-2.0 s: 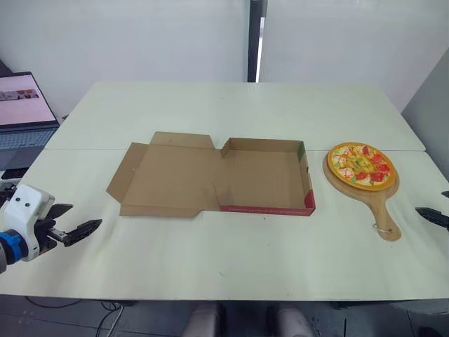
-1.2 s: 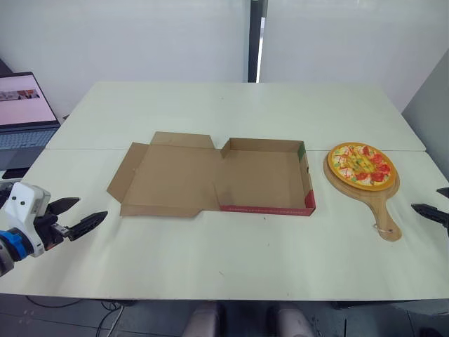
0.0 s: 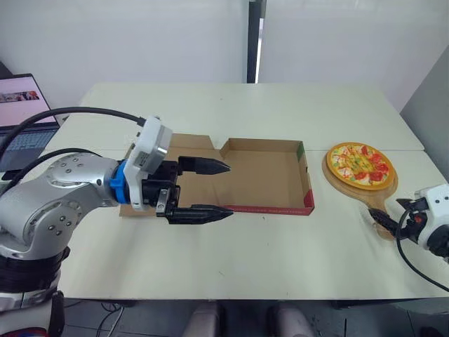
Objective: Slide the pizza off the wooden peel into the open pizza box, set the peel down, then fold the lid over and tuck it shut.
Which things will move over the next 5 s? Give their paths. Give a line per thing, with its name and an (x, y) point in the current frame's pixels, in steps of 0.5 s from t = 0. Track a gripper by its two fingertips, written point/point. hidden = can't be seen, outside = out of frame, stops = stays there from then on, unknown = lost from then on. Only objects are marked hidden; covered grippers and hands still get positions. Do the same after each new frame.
toy pizza: (362, 166) (362, 166) (354, 164) (366, 150) (354, 142) (326, 139) (297, 135) (279, 141) (267, 154) (248, 177) (250, 183)
wooden pizza peel: (364, 181) (364, 181) (358, 178) (369, 165) (359, 156) (335, 150) (310, 144) (298, 140) (295, 139) (300, 132) (340, 112)
left gripper: (234, 212)/(231, 168) (241, 217)/(242, 171) (243, 209)/(243, 165) (237, 202)/(236, 159) (227, 198)/(224, 158) (214, 196)/(209, 159) (201, 195)/(194, 160) (196, 196)/(189, 161) (197, 197)/(190, 162) stops
right gripper: (368, 209)/(396, 200) (363, 206)/(384, 202) (366, 206)/(377, 204) (377, 193)/(386, 192) (370, 183)/(379, 179) (353, 174)/(361, 167) (335, 166)/(343, 154) (326, 161)/(335, 148) (324, 159)/(332, 145) (330, 153)/(339, 138) (365, 141)/(375, 129)

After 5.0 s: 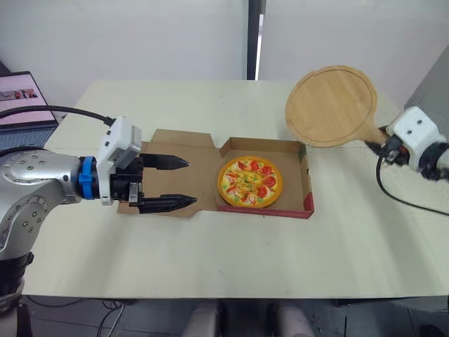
wooden pizza peel: (340, 112) (376, 154) (379, 174) (379, 179) (379, 184) stops
left gripper: (197, 200)/(189, 165) (215, 195)/(210, 157) (241, 192)/(237, 149) (188, 193)/(176, 172) (136, 194)/(114, 194) (140, 192)/(126, 196) (145, 189)/(138, 197) (147, 188)/(144, 199) (145, 189)/(144, 202) (144, 192)/(144, 207) (147, 195)/(148, 212)
right gripper: (365, 141)/(375, 129) (384, 185)/(393, 182) (384, 204)/(398, 199) (341, 197)/(353, 179) (297, 191)/(307, 159) (290, 193)/(298, 160) (283, 195)/(289, 161) (278, 196)/(282, 162) (273, 196)/(277, 160) (270, 196)/(272, 159) (270, 194)/(272, 157)

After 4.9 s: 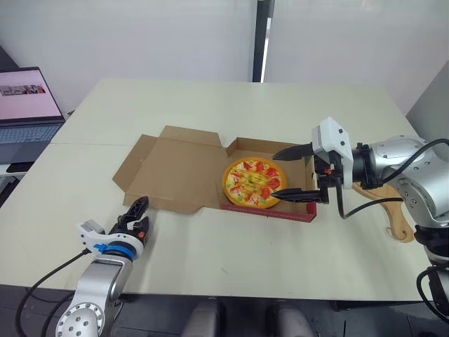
cardboard pizza box: (217, 175) (218, 175) (217, 173) (216, 167) (217, 158) (229, 153) (238, 152) (244, 153) (246, 153) (235, 150) (247, 152)
left gripper: (147, 197)/(148, 216) (150, 190)/(150, 196) (153, 190)/(152, 193) (158, 185)/(157, 188) (165, 173)/(165, 177) (187, 166)/(186, 169) (201, 165)/(200, 168) (211, 162)/(210, 165) (214, 162)/(213, 165) (193, 154)/(192, 157) (203, 145)/(202, 147)
right gripper: (270, 194)/(272, 157) (271, 192)/(272, 156) (271, 194)/(272, 158) (270, 191)/(274, 156) (269, 185)/(276, 151) (271, 176)/(281, 147) (284, 161)/(290, 140) (288, 152)/(291, 139) (292, 157)/(296, 147) (300, 157)/(303, 150) (309, 178)/(311, 171)

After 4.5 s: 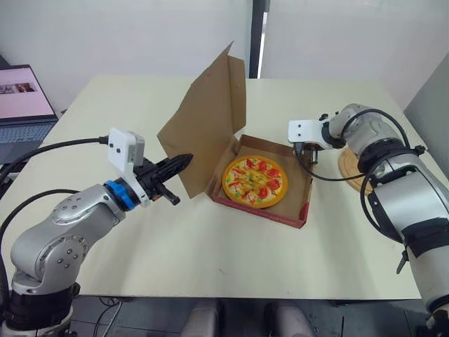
toy pizza: (255, 182) (256, 185) (257, 188) (258, 191) (262, 195) (265, 196) (267, 196) (271, 194) (274, 193) stops
cardboard pizza box: (235, 150) (247, 152) (260, 154) (271, 157) (277, 161) (280, 161) (283, 161) (289, 154) stops
left gripper: (193, 154)/(192, 157) (203, 145)/(202, 147) (213, 135)/(212, 137) (222, 127)/(221, 129) (229, 126)/(227, 128) (232, 126)/(230, 128) (234, 126)/(233, 128) (241, 119)/(240, 121) (237, 126)/(226, 116) (232, 118)/(227, 116) (235, 117)/(233, 118)
right gripper: (300, 157)/(303, 150) (309, 178)/(311, 171) (318, 198)/(319, 193) (325, 215)/(326, 212) (326, 221)/(327, 218) (330, 170)/(344, 154) (325, 140)/(349, 130) (337, 127)/(343, 125) stops

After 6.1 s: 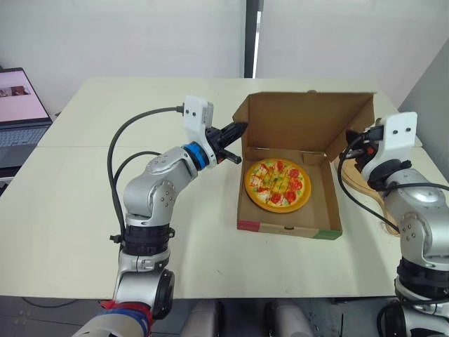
toy pizza: (278, 185) (277, 185) (275, 186) (273, 188) (274, 189) (275, 191) (275, 192) (275, 193) stops
cardboard pizza box: (296, 159) (295, 167) (291, 176) (286, 188) (286, 193) (287, 195) (287, 196) (287, 198) stops
left gripper: (248, 124)/(246, 125) (244, 134)/(242, 135) (240, 143)/(239, 143) (238, 155)/(236, 154) (237, 157)/(235, 156) (238, 157)/(236, 156) (239, 161)/(236, 161) (239, 170)/(236, 169) (240, 181)/(234, 171) (239, 182)/(231, 169) (234, 173)/(233, 171)
right gripper: (346, 131)/(349, 131) (344, 143)/(347, 142) (338, 154)/(342, 153) (329, 175)/(339, 174) (327, 202)/(344, 195) (341, 207)/(350, 198) (350, 183)/(352, 181) (350, 185)/(353, 182) stops

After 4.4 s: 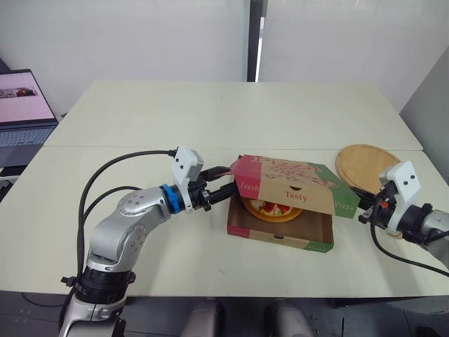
left gripper: (240, 185)/(231, 169) (234, 172)/(233, 170) (234, 176)/(232, 173) (233, 179)/(232, 177) (233, 183)/(231, 180) (231, 185)/(229, 182) (224, 181)/(222, 179) (210, 171)/(208, 170) (203, 165)/(202, 163) (224, 169)/(223, 168) (232, 171)/(232, 169)
right gripper: (347, 190)/(350, 187) (347, 188)/(349, 185) (353, 183)/(361, 178) (360, 179)/(373, 171) (367, 174)/(384, 164) (335, 183)/(341, 178) (319, 187)/(321, 185) (316, 189)/(317, 186) (313, 188)/(315, 186) (315, 183)/(317, 180) (316, 180)/(318, 178)

